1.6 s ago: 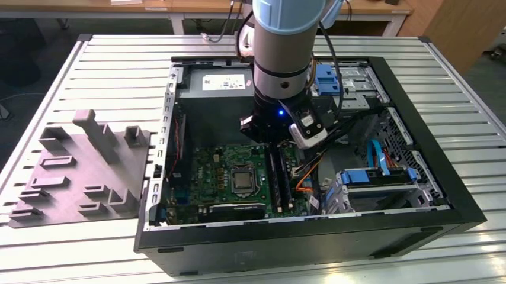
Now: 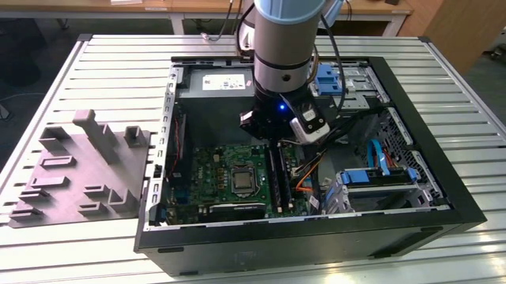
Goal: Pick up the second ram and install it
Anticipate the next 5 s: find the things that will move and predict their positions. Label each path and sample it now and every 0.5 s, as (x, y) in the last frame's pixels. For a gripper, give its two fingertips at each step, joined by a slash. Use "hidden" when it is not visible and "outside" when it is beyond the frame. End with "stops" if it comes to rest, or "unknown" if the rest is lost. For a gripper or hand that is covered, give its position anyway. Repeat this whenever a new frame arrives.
gripper: (275, 150)/(274, 150) (275, 149)/(275, 149) (275, 152)/(275, 152) (276, 156)/(276, 156) (277, 161)/(276, 161) (278, 168)/(278, 168) (279, 177)/(279, 177) (279, 182)/(279, 182) stops

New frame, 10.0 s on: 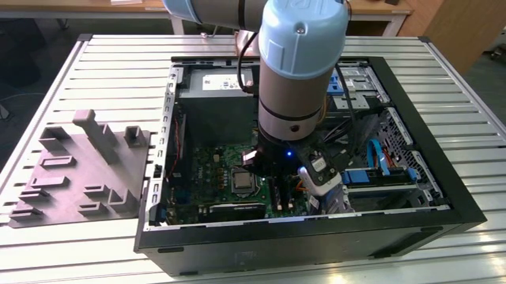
gripper: (279, 185)/(279, 185) (279, 185)/(279, 185) (279, 185)/(279, 185) (280, 182)/(280, 182) (281, 178)/(281, 178) (281, 177)/(281, 177) (280, 175)/(280, 175) (280, 170)/(279, 170) (280, 168)/(280, 168) stops

